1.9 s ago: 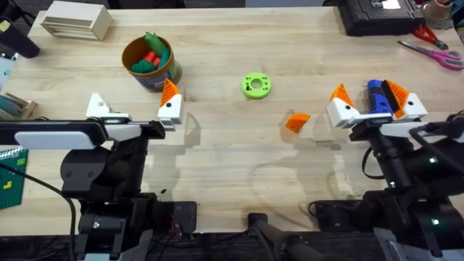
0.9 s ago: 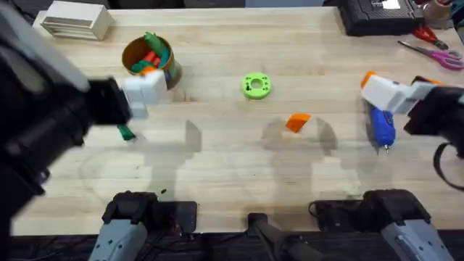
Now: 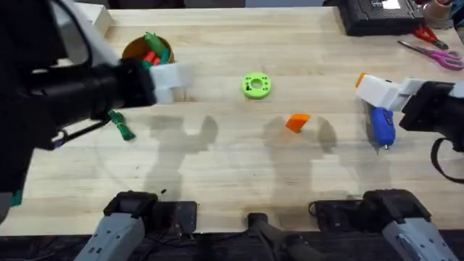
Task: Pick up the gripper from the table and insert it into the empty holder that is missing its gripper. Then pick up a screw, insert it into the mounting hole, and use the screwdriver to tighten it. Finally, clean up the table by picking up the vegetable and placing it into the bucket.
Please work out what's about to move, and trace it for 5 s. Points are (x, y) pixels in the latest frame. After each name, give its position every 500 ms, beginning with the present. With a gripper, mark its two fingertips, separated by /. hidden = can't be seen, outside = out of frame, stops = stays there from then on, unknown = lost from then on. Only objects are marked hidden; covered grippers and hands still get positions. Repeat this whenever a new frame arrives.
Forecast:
left gripper: (120, 59)/(183, 68) (160, 38)/(219, 41) (155, 66)/(223, 79) (155, 79)/(225, 97) (159, 84)/(227, 103) (163, 88)/(228, 108) (165, 90)/(229, 110) (181, 94)/(240, 126) (197, 100)/(249, 144) (203, 104)/(252, 152) (204, 104)/(252, 153)
right gripper: (362, 74)/(406, 81) (362, 74)/(406, 81) (362, 74)/(406, 81) (362, 74)/(406, 81) (362, 74)/(406, 81) (362, 74)/(406, 81) (362, 74)/(406, 81) (362, 73)/(406, 80) (327, 101)/(369, 89) (295, 127)/(323, 106) (289, 129)/(307, 114)

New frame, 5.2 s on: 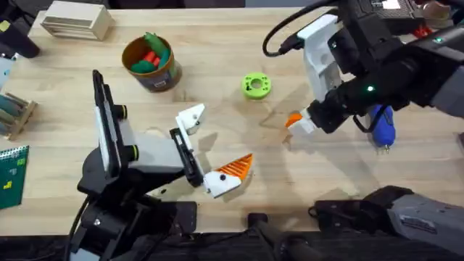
orange gripper finger: (297, 123) (298, 120) (293, 107) (243, 100) (225, 115) (218, 116) (209, 114) (200, 112) (193, 109) stops
left gripper: (204, 104)/(252, 153) (204, 104)/(252, 153) (204, 104)/(252, 153) (204, 104)/(253, 153) (204, 104)/(253, 153) (202, 103)/(251, 150) (198, 101)/(249, 145) (194, 99)/(247, 140) (188, 97)/(244, 134) (185, 96)/(242, 130) (185, 96)/(242, 130)
right gripper: (289, 128)/(305, 115) (295, 124)/(301, 117) (291, 109)/(295, 106) (245, 97)/(247, 103) (231, 112)/(235, 119) (223, 112)/(228, 119) (214, 109)/(219, 117) (204, 107)/(209, 114) (196, 104)/(202, 112) (192, 104)/(198, 111) (191, 103)/(198, 112)

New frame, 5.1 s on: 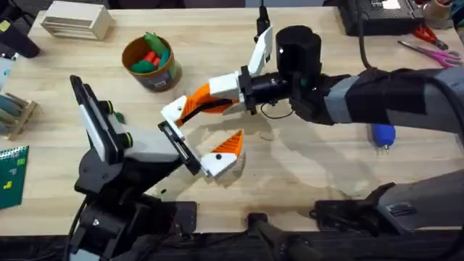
orange gripper finger: (191, 109) (196, 111) (202, 115) (207, 118) stops
left gripper: (186, 96)/(242, 130) (213, 101)/(246, 137) (223, 107)/(249, 144) (230, 114)/(252, 152) stops
right gripper: (191, 102)/(198, 112) (192, 98)/(205, 113) (207, 77)/(222, 93) (225, 51)/(242, 68) (240, 95)/(254, 80) (246, 91)/(252, 84) (247, 90)/(251, 86) (240, 90)/(243, 87) (222, 90)/(225, 88) (204, 91)/(207, 88) (193, 114)/(196, 111)

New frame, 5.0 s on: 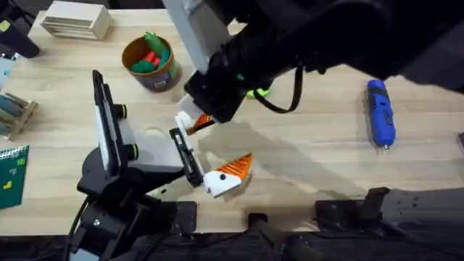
right gripper: (193, 114)/(196, 111) (194, 119)/(197, 117) (196, 122)/(199, 119) (197, 123)/(200, 120) (196, 122)/(199, 119) (196, 122)/(199, 119) (196, 123)/(199, 120) (196, 123)/(199, 119) (195, 123)/(200, 118) (193, 124)/(201, 116) (207, 129)/(220, 117)

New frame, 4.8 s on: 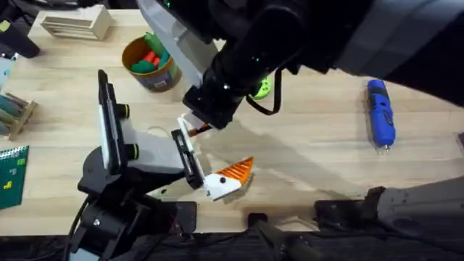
orange gripper finger: (210, 121) (210, 121) (210, 121) (214, 126) (218, 133) (221, 137) stops
small black screw: hidden hidden (197, 120) (200, 126) (203, 133) (204, 138) stops
blue electric screwdriver: (381, 115) (381, 115) (381, 115) (381, 115) (381, 115) (381, 115) (380, 114) (392, 102) (427, 73) (374, 53) (301, 52)
left gripper: (233, 117)/(253, 156) (233, 118)/(253, 155) (233, 118)/(252, 155) (236, 123)/(249, 148) (239, 130)/(245, 140) (241, 133)/(242, 136) stops
right gripper: (193, 124)/(202, 115) (229, 137)/(246, 120) (266, 150)/(289, 125) (304, 134)/(334, 116) (343, 111)/(379, 103) (359, 100)/(402, 99) (355, 104)/(392, 102) (364, 101)/(387, 99) outside (344, 10)/(362, 22) (307, 20)/(327, 25)

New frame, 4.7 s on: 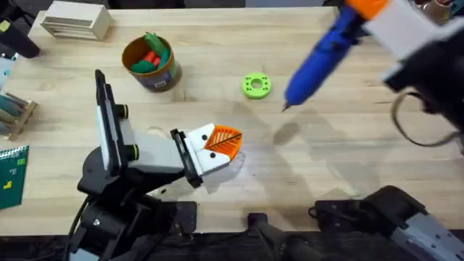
orange gripper finger: (221, 137) (221, 137) (221, 137) (221, 137) (221, 137) (217, 137) (213, 136) (212, 136) (212, 136) (212, 136) (202, 120)
small black screw: (204, 138) (204, 138) (204, 138) (204, 138) hidden hidden (195, 137) (195, 137) (196, 137) (196, 137) (187, 121)
blue electric screwdriver: (330, 48) (282, 55) (234, 61) (196, 67) (197, 70) (192, 64) (188, 58) (253, 50) (304, 68) hidden (307, 84)
left gripper: (241, 133)/(242, 135) (241, 133)/(242, 135) (241, 133)/(242, 135) (241, 133)/(241, 135) (241, 133)/(241, 135) (237, 132)/(238, 135) (234, 132)/(235, 134) (233, 132)/(233, 134) (233, 132)/(233, 134) (233, 132)/(233, 134) (224, 115)/(239, 141)
right gripper: (344, 10)/(362, 22) (282, 27)/(303, 26) (220, 44)/(243, 31) (171, 59)/(196, 36) (173, 62)/(197, 39) (167, 58)/(190, 33) (160, 53)/(183, 26) (232, 46)/(249, 28) (285, 68)/(295, 53) (285, 100)/(294, 60) (273, 97)/(293, 56)

